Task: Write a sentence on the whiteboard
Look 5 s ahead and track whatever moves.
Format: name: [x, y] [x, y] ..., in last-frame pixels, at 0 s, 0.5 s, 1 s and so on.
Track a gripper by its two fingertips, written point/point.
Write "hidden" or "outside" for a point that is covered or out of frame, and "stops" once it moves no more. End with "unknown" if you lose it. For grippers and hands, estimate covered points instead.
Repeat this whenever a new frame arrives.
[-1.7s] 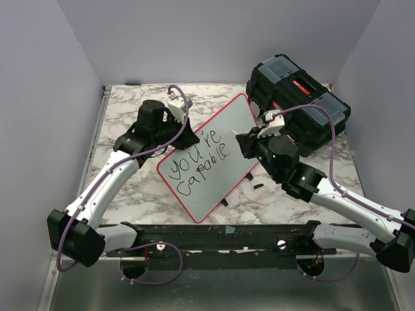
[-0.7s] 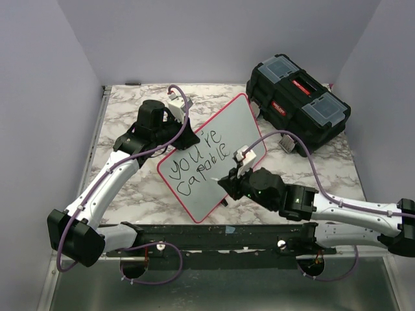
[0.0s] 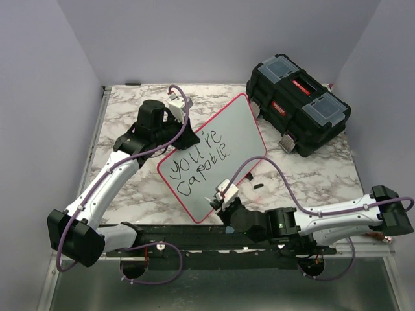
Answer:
white marker pen: [209, 200] [205, 200] [202, 201] [200, 203] [200, 204] [201, 205] [203, 206] [202, 206] [198, 204] [193, 203] [203, 201]
robot's right gripper: [212, 201]/[213, 200] [206, 201]/[207, 200] [203, 202]/[204, 201] [202, 205]/[203, 204] [201, 207]/[203, 205] [202, 207]/[204, 206] [207, 207]/[208, 206] [207, 209]/[208, 208] [200, 210]/[201, 209] [196, 204]/[197, 203] [208, 201]/[210, 200]

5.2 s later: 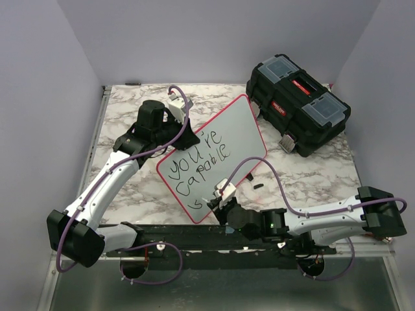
white marker pen: [207, 201] [207, 202] [206, 203] [208, 200] [208, 198] [207, 197] [206, 196] [209, 198] [212, 200] [215, 201] [215, 196]
robot's right gripper: [208, 202]/[210, 201] [209, 203]/[210, 202] [208, 205]/[209, 204] [210, 201]/[212, 200] [214, 195]/[216, 194] [213, 194]/[214, 193] [208, 196]/[209, 195] [208, 197]/[210, 196] [214, 202]/[215, 201] [218, 200]/[219, 199] [216, 193]/[218, 192]

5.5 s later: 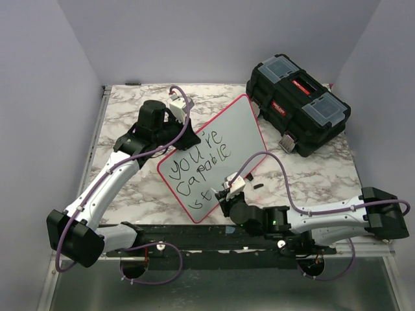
white marker pen: [215, 191] [214, 189] [215, 189] [217, 193] [219, 197] [219, 196] [217, 192] [220, 186] [222, 183] stops
robot's right gripper: [217, 193]/[218, 192] [217, 190]/[218, 189] [216, 190]/[218, 189] [220, 194]/[221, 193] [221, 197]/[223, 197] [221, 196]/[222, 196] [219, 191]/[220, 191] [221, 187]/[222, 186] [225, 183]/[227, 182] stops

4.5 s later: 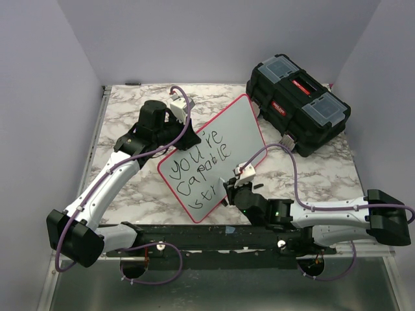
robot's right gripper: [225, 182]/[227, 182] [224, 185]/[226, 184] [225, 188]/[226, 187] [228, 186]/[229, 186] [226, 181]/[227, 181] [224, 181]/[225, 180] [233, 176]/[234, 176] [230, 174]/[232, 174] [229, 174]/[231, 174] [232, 180]/[233, 179] [232, 180]/[234, 180]

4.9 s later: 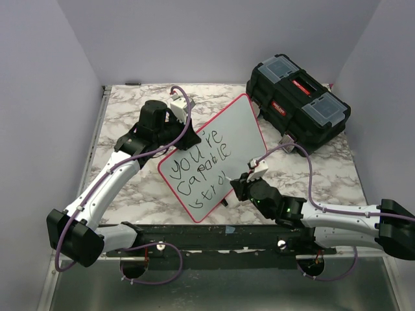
white marker pen: [230, 179] [229, 178] [226, 174] [229, 172] [231, 177] [236, 173] [241, 168] [238, 166] [237, 164] [235, 164] [233, 170]
robot's right gripper: [232, 180]/[234, 180] [231, 179]/[233, 178] [229, 174]/[231, 173] [232, 172]/[233, 172] [234, 177]/[235, 177] [237, 176]/[239, 175] [243, 169]/[245, 168] [241, 166]/[242, 166] [239, 165]/[240, 165] [236, 165]/[237, 165] [236, 171]/[237, 171]

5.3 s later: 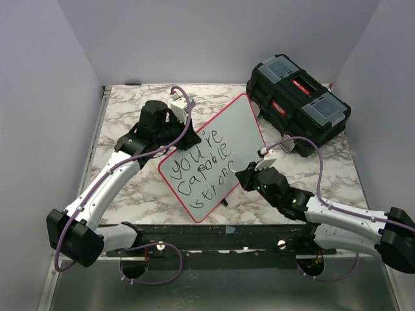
white marker pen: [235, 172] [237, 166] [237, 162] [238, 163] [240, 169] [242, 175] [242, 177] [239, 177] [234, 174] [238, 164] [250, 163]
robot's right gripper: [238, 172]/[239, 172] [240, 166]/[241, 166] [238, 162]/[240, 162] [238, 164]/[240, 163] [241, 171]/[243, 171] [243, 176]/[244, 176] [242, 178]/[244, 178] [240, 181]/[241, 181] [233, 188]/[234, 187] [243, 163]/[244, 163] [256, 163]/[257, 163]

